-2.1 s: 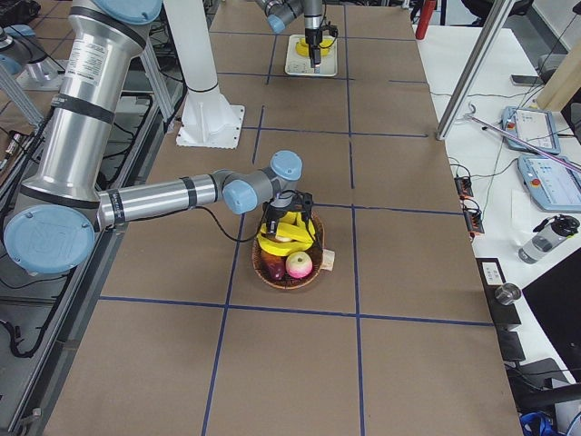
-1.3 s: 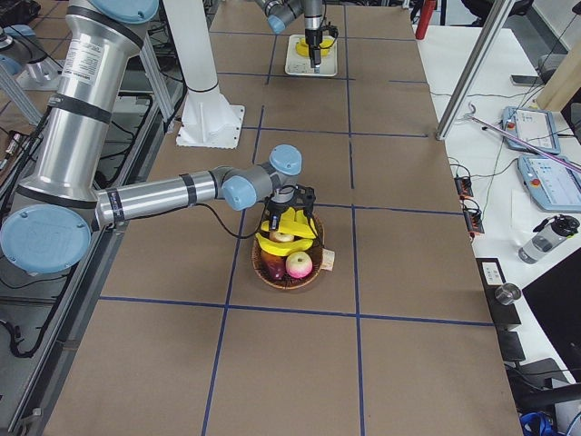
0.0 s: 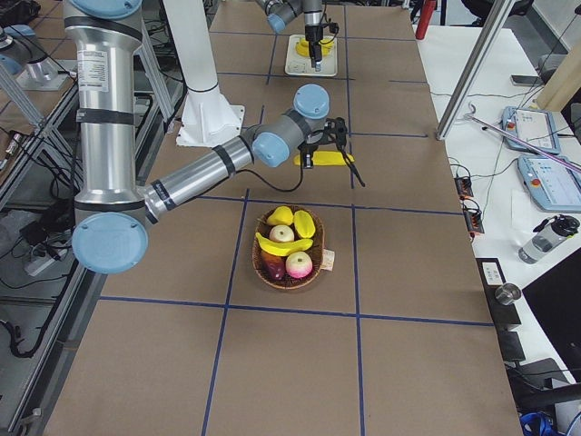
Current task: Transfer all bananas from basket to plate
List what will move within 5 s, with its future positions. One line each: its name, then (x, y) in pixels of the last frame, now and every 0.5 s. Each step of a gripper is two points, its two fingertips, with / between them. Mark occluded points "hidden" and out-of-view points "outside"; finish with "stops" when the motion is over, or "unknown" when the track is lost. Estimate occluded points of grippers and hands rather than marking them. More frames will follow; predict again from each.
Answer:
straight yellow banana: (324, 159) (319, 129) (314, 99) (309, 80) (304, 74) (302, 72) (301, 71) (301, 70) (303, 68) (310, 63) (313, 60)
robot's left gripper: (314, 68)/(318, 71) (316, 67)/(322, 64) (317, 64)/(325, 58) (318, 65)/(326, 58) (311, 72)/(318, 66) (302, 78)/(308, 72) (303, 78)/(305, 76) (304, 77)/(306, 75) (314, 78)/(317, 77) (320, 72)/(323, 74) (315, 60)/(317, 63)
robot's right gripper: (305, 152)/(306, 162) (307, 104)/(308, 113) (297, 86)/(298, 95) (287, 77)/(288, 85) (284, 71)/(285, 79) (283, 70)/(284, 78) (282, 68)/(283, 76) (281, 58)/(282, 78) (283, 56)/(284, 79) (292, 63)/(293, 85) (295, 66)/(295, 89)

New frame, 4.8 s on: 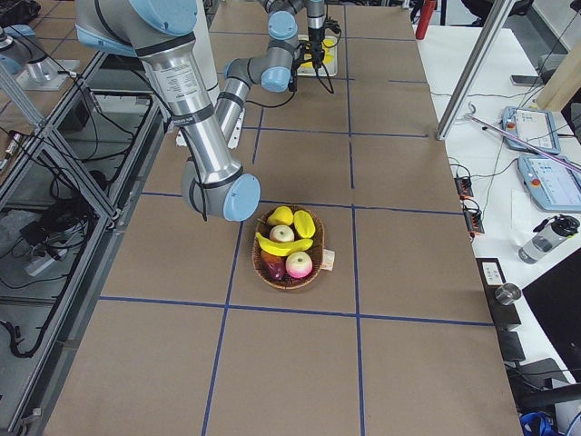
robot's left gripper: (317, 66)/(319, 68) (316, 56)/(318, 59) (318, 55)/(320, 60) (318, 49)/(321, 59) (320, 47)/(323, 55) (322, 49)/(327, 55) (323, 50)/(328, 56) stops
robot's right gripper: (294, 65)/(294, 88) (295, 66)/(295, 89) (295, 66)/(295, 88) (297, 70)/(296, 93) (296, 118)/(293, 140) (291, 161)/(288, 185) (290, 204)/(285, 230) (287, 227)/(279, 253) (278, 228)/(271, 253) (276, 233)/(269, 258) (274, 235)/(267, 259)

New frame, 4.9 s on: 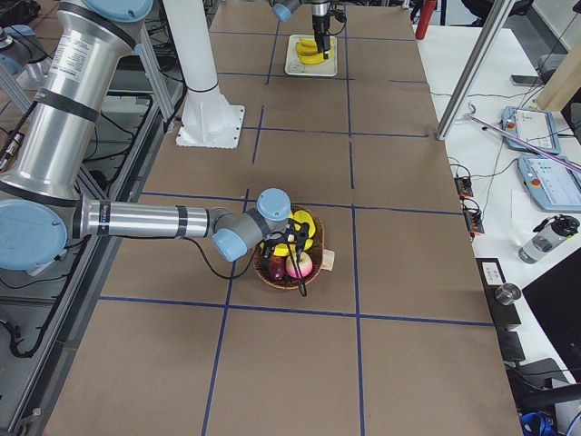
curved yellow banana: (283, 247) (283, 247) (296, 230) (311, 211) (325, 189) (336, 133) (327, 110) (318, 88) (313, 81) stops
robot's left gripper: (320, 54)/(326, 59) (320, 54)/(326, 59) (320, 54)/(326, 60) (321, 54)/(326, 60) (322, 56)/(328, 61) (322, 60)/(330, 63) (318, 63)/(327, 65) (313, 70)/(322, 70) (313, 75)/(322, 74) (312, 81)/(320, 79) (312, 83)/(317, 82)
robot's right gripper: (275, 234)/(268, 259) (272, 241)/(269, 254) (272, 237)/(269, 248) (284, 227)/(281, 239) (308, 186)/(308, 198) (322, 134)/(322, 144) (309, 100)/(308, 108) (300, 84)/(299, 92) stops

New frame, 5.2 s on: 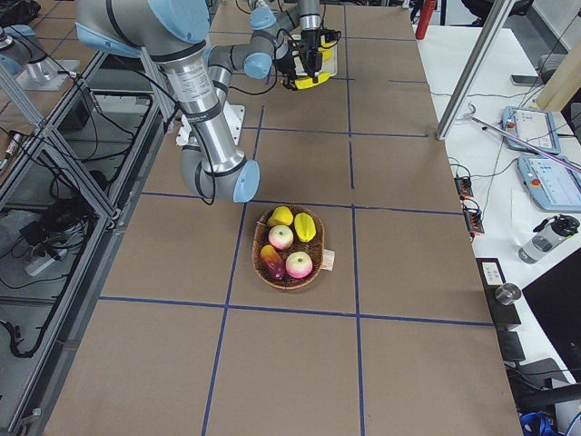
curved yellow banana: (311, 81) (312, 80) (312, 79) (313, 73) (316, 62) (316, 60) (316, 64) stops
robot's left gripper: (312, 84)/(316, 83) (312, 84)/(316, 84) (316, 83)/(320, 83) (319, 71)/(322, 74) (321, 60)/(323, 64) (319, 56)/(320, 61) (317, 57)/(319, 62) (317, 52)/(321, 62) (328, 38)/(328, 48) (342, 5)/(341, 15) outside
robot's right gripper: (296, 81)/(295, 89) (294, 72)/(293, 91) (291, 69)/(291, 89) (290, 70)/(290, 90) (291, 72)/(290, 92) (291, 74)/(290, 94) (291, 75)/(290, 95) (293, 77)/(292, 97) (313, 105)/(315, 123) (341, 153)/(347, 173) (343, 214)/(353, 243)

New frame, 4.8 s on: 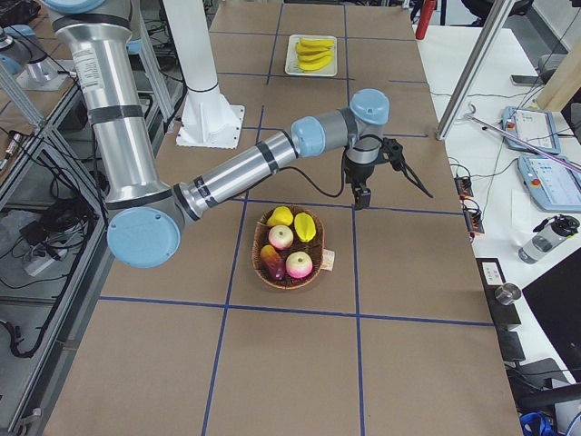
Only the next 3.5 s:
robot's left gripper: outside/(340, 3) outside outside stops
robot's right gripper: (348, 183)/(356, 207) (336, 229)/(344, 260) (322, 249)/(328, 282) (311, 274)/(312, 308) (309, 286)/(310, 321) (316, 281)/(317, 315) stops

